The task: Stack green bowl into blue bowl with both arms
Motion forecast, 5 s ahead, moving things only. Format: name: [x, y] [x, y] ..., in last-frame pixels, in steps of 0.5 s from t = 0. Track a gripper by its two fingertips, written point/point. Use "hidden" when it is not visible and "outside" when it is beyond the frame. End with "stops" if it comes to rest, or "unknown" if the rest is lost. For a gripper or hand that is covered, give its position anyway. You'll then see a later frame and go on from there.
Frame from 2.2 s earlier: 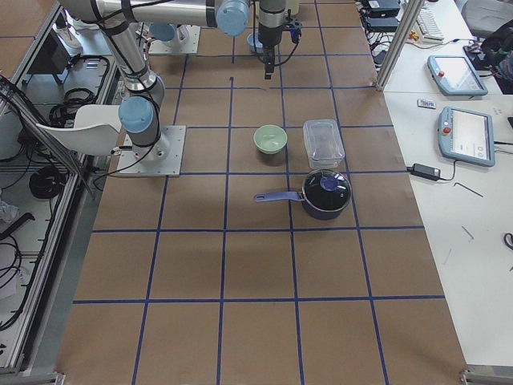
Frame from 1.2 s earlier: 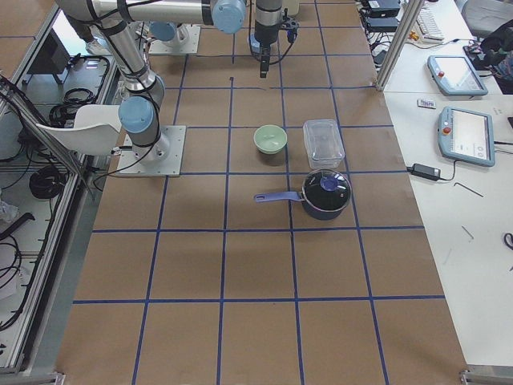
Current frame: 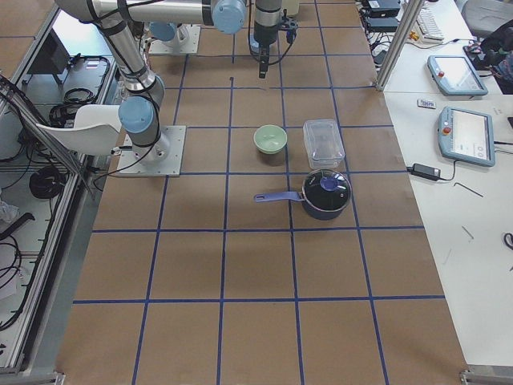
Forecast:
robot's left gripper: outside outside outside/[269, 2] [270, 9]/[271, 18] [265, 24]/[265, 32] [261, 36]/[261, 39] [264, 38]/[264, 39] [270, 55]/[270, 56] [271, 72]/[271, 73] [271, 72]/[271, 73] [273, 61]/[276, 67]
robot's right gripper: [262, 62]/[262, 78] [262, 62]/[262, 78] [261, 65]/[260, 80] [261, 71]/[261, 86] [268, 86]/[267, 101] [274, 97]/[279, 111] [269, 113]/[273, 128] [269, 121]/[274, 135] [266, 123]/[272, 138] [265, 128]/[269, 138] [269, 133]/[269, 133]

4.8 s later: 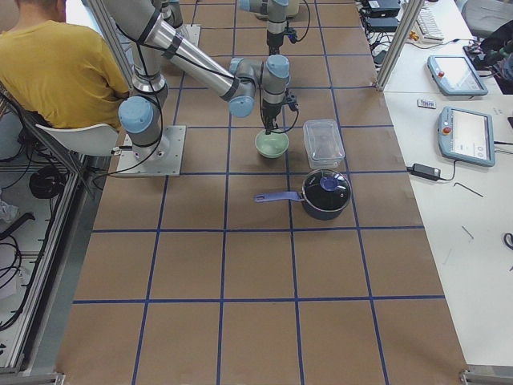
green bowl: [272, 144] [279, 136] [284, 124] [283, 104] [281, 91] [278, 77] [277, 70] [277, 70] [277, 69] [277, 72] [277, 75]
robot's left gripper: [272, 70]/[273, 73] [277, 41]/[280, 50] [279, 0]/[278, 9] outside stops
robot's right gripper: [267, 132]/[268, 136] [273, 130]/[273, 130] [283, 112]/[284, 113] [283, 95]/[283, 96] [282, 79]/[282, 80] [287, 67]/[287, 67] [286, 64]/[285, 65] [284, 64]/[283, 64] [287, 63]/[286, 63] [287, 66]/[286, 66] [289, 65]/[285, 68]

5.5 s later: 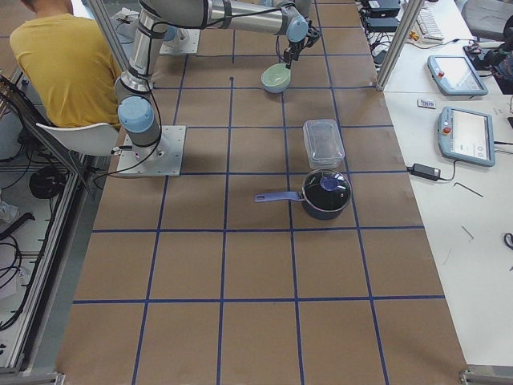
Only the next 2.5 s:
robot's right gripper: [294, 63]/[288, 69] [299, 61]/[294, 73] [293, 58]/[290, 71] [298, 60]/[297, 75] [291, 66]/[289, 82] [280, 69]/[278, 85]

